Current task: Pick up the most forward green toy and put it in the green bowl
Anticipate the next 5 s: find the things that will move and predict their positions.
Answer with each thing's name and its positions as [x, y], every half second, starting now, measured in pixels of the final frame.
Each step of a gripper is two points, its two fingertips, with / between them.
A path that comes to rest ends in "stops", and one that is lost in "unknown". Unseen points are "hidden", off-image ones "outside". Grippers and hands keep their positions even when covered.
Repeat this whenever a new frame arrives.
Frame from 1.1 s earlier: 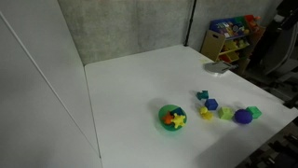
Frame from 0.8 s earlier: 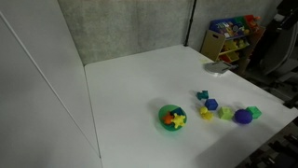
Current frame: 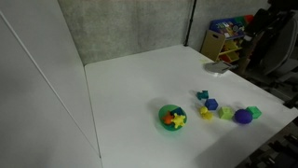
teal animal toy: [203, 95] [203, 95] [203, 95] [203, 95] [203, 95] [203, 95] [203, 95] [203, 95] [202, 93] [193, 86] [181, 86]
gripper: [260, 46]/[244, 49] [243, 61]/[227, 63] [231, 68]/[216, 69] [223, 75]/[209, 75] [220, 84]/[206, 85] [216, 89]/[203, 90] [214, 91]/[201, 91] [210, 93]/[200, 92] [205, 91]/[200, 91] [196, 82]/[192, 82] [183, 83]/[179, 83]

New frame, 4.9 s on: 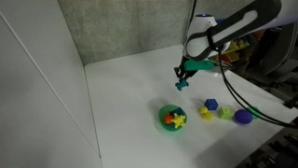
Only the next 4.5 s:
teal animal toy: [182, 84] [175, 94] [174, 102] [173, 109] [168, 110] stops
gripper: [185, 82]/[181, 82] [177, 90]/[173, 91] [175, 98]/[172, 99] [175, 104]/[171, 105] [177, 103]/[169, 106] [181, 101]/[166, 105] [181, 91]/[166, 95] [195, 76]/[179, 80] [219, 72]/[203, 77] [244, 63]/[226, 68]

